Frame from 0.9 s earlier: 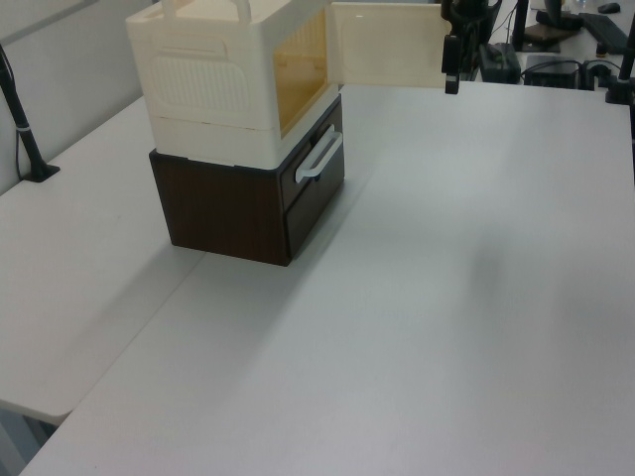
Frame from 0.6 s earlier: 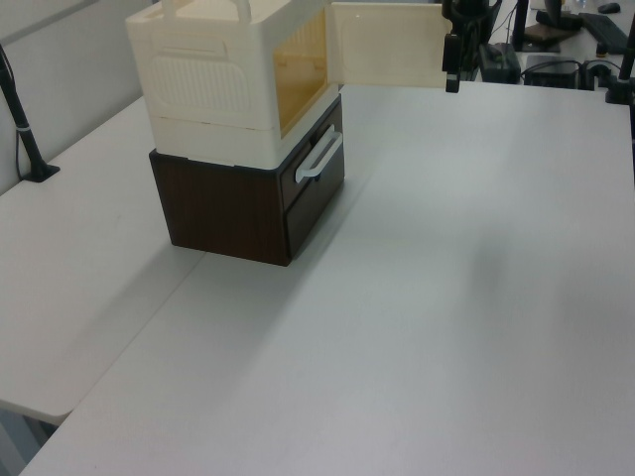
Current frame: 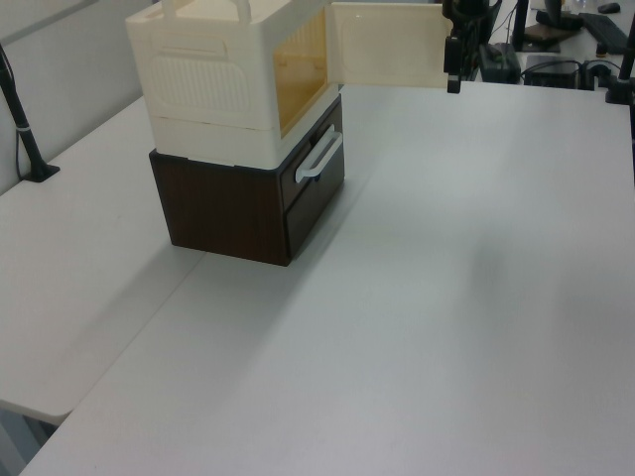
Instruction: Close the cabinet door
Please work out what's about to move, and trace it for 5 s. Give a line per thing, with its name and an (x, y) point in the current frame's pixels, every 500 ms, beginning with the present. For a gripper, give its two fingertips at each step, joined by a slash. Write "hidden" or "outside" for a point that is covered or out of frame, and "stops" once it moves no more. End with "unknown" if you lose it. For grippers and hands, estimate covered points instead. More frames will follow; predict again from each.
cream cabinet door with orange handle: (396, 46) (396, 46) (396, 46) (396, 46) (395, 47) (379, 57) (305, 68) stops
gripper: (464, 75)/(454, 93) (456, 73)/(456, 74) (457, 7)/(457, 7) outside (448, 7)/(448, 7) (389, 19)/(389, 19) (352, 39)/(352, 39) (350, 50)/(350, 50) (412, 76)/(412, 76) (459, 74)/(458, 75) (467, 62)/(459, 80)

